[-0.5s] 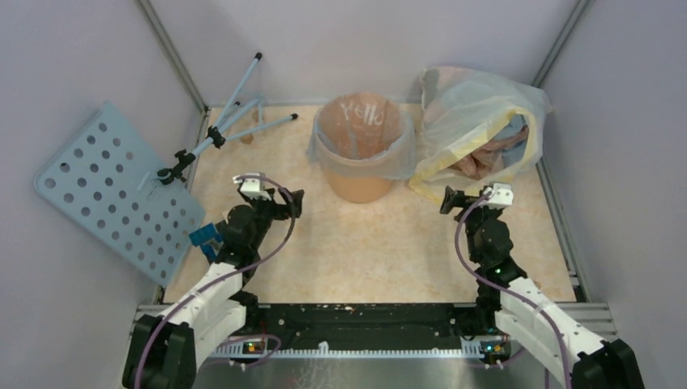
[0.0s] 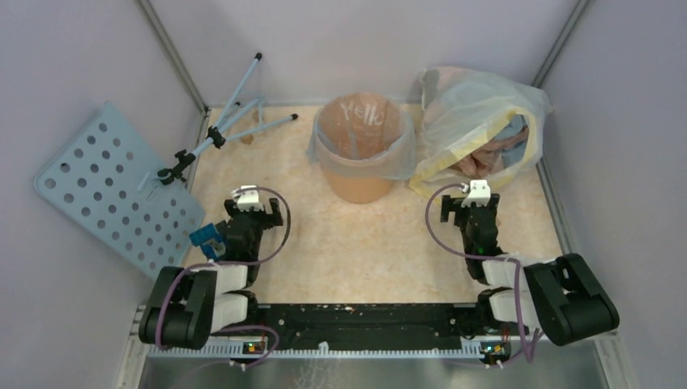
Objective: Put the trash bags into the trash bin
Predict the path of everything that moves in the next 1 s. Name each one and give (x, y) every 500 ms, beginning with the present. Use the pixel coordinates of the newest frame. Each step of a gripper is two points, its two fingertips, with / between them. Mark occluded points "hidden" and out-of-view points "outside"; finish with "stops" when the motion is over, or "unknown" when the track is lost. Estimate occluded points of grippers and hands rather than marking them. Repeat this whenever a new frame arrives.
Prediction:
robot's left gripper: (249, 202)/(277, 201) (255, 192)/(281, 194) (257, 187)/(283, 191)
robot's right gripper: (448, 199)/(479, 197) (462, 188)/(494, 191) (461, 188)/(493, 191)

